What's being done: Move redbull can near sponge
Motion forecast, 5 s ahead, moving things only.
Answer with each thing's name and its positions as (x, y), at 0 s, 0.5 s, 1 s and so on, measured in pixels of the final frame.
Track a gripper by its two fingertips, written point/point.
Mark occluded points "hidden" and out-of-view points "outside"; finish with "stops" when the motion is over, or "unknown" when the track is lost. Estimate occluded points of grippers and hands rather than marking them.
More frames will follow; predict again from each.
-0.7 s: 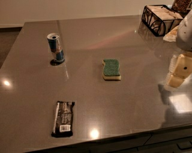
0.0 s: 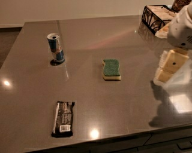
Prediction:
blue and silver Red Bull can: (56, 48) (56, 48) (56, 48) (56, 48) (56, 48) (56, 48) (56, 48) (56, 48) (57, 47) (60, 46) (69, 44)
robot gripper: (157, 83)/(157, 35) (130, 71)/(134, 31) (108, 65)/(116, 28) (91, 61)/(101, 26) (73, 57)/(85, 25) (64, 56)/(76, 25) (55, 55)/(67, 26) (48, 53)/(60, 27) (50, 49)/(58, 34) (54, 45)/(59, 38) (64, 43)/(69, 36)

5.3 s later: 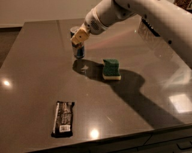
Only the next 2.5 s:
blue and silver Red Bull can: (77, 42) (84, 45) (90, 48) (91, 50) (92, 52) (93, 53)
robot gripper: (73, 41)/(77, 35) (79, 45)/(83, 38) (86, 48)/(90, 41) (88, 50)/(91, 43) (89, 52)/(92, 44) (89, 53)/(92, 45)

